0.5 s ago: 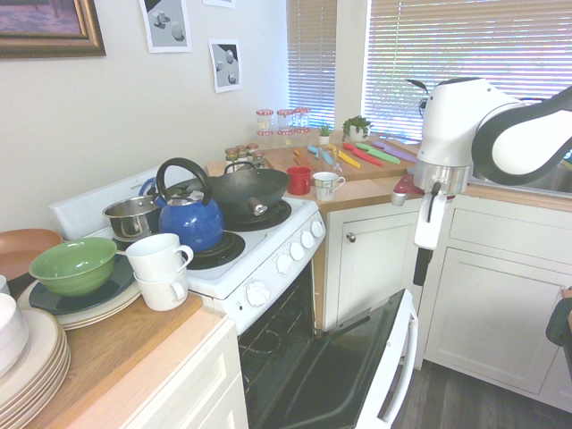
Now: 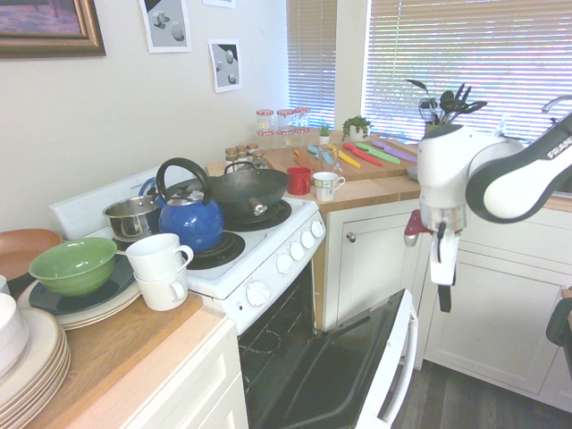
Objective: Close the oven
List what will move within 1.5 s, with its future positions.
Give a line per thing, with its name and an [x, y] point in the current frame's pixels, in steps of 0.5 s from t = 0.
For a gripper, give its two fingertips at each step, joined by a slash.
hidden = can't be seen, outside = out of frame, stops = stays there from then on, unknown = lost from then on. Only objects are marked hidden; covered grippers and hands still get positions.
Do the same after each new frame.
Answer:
white oven door: [345, 372] [345, 372] [342, 371] [324, 359]
gripper: [395, 360]/[373, 385] outside outside [303, 409]/[279, 427]

